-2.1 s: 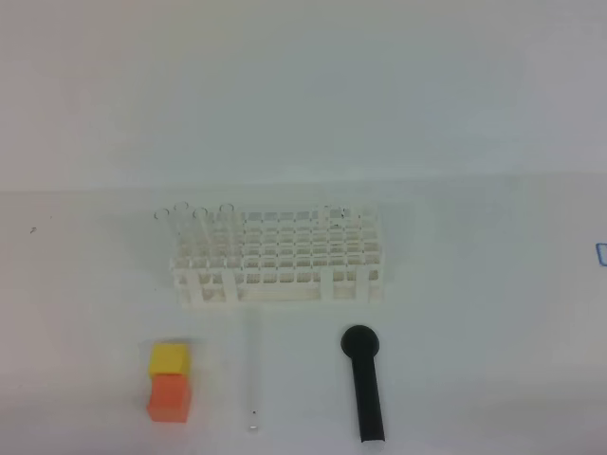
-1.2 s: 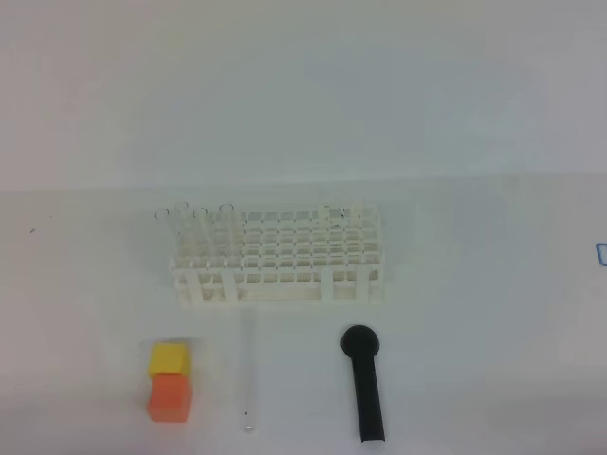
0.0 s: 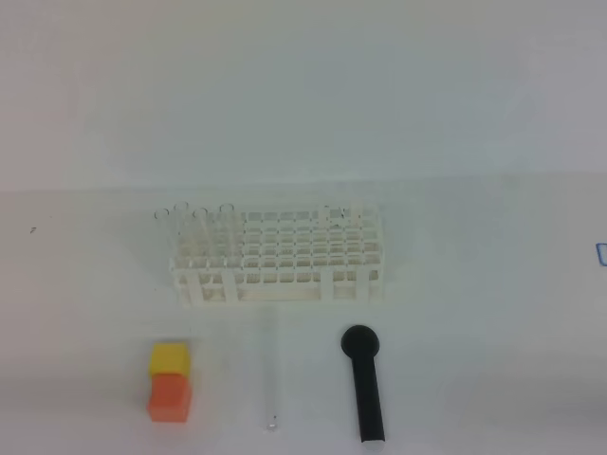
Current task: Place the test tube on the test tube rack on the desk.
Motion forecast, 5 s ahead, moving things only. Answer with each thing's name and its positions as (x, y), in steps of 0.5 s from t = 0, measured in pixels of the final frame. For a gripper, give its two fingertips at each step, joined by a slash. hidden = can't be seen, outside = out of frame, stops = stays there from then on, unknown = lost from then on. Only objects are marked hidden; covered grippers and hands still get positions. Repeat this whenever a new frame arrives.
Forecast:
clear glass test tube: (270, 368) (267, 369) (270, 368) (270, 368) (270, 368) (270, 368) (267, 367) (262, 367) (259, 335) (287, 155) (280, 148)
left gripper: outside outside outside outside outside (245, 400)/(298, 396) (240, 408)/(286, 405) (233, 417)/(272, 417) (248, 388)/(271, 387) (271, 216)/(295, 231) (274, 213)/(300, 235)

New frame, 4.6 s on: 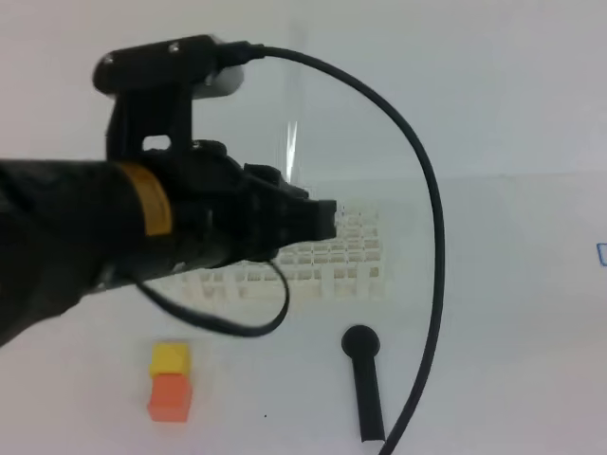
clear glass test tube: (294, 112) (276, 157) (258, 202) (251, 232) (259, 239) (261, 241) (263, 237) (266, 232) (267, 232) (267, 222) (283, 167)
left gripper: (276, 174)/(302, 193) (273, 223)/(299, 246) (270, 272)/(297, 298) (270, 304)/(297, 331) (272, 311)/(299, 336) (274, 311)/(301, 337) (280, 306)/(307, 331) (286, 301)/(312, 326) (285, 303)/(313, 328) (256, 311)/(286, 339) (144, 357)/(171, 384)
right gripper: outside outside outside (354, 233)/(367, 156) (228, 208)/(247, 144) (212, 194)/(228, 146) (214, 186)/(226, 151) (218, 181)/(227, 156) (223, 187)/(233, 163) (224, 176)/(235, 152) (239, 109)/(252, 86)

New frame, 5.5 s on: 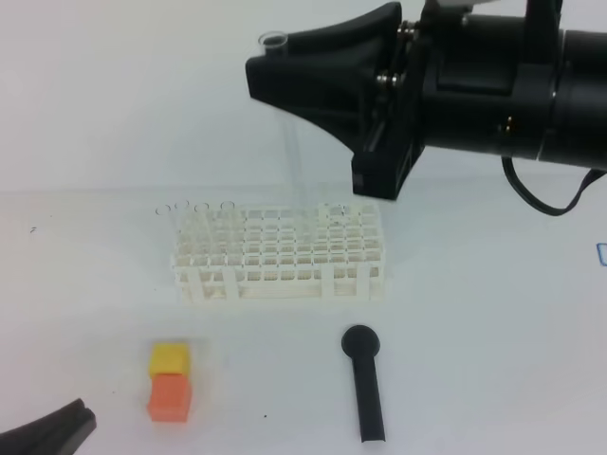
clear glass test tube: (290, 138) (337, 91) (305, 137) (274, 185) (256, 208) (251, 220) (252, 231) (254, 238) (256, 242) stops
left gripper: (80, 403)/(93, 417) outside outside outside (6, 446)/(13, 453) outside outside outside outside outside outside
right gripper: (249, 78)/(265, 57) (306, 17)/(323, 3) (277, 69)/(298, 60) (250, 123)/(273, 118) (233, 153)/(253, 144) (229, 169)/(248, 160) (233, 186)/(251, 178) (236, 199)/(255, 191) (239, 212)/(260, 204) (244, 215)/(273, 204) (250, 211)/(290, 197)

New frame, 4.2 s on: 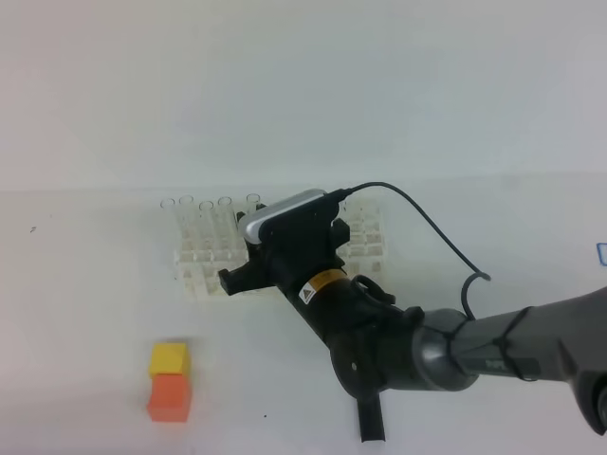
right gripper: (240, 217)/(263, 209) (246, 213)/(280, 201) (252, 210)/(297, 194) (263, 188)/(317, 171) (290, 95)/(348, 86) (318, 3)/(379, 0) outside outside outside outside outside

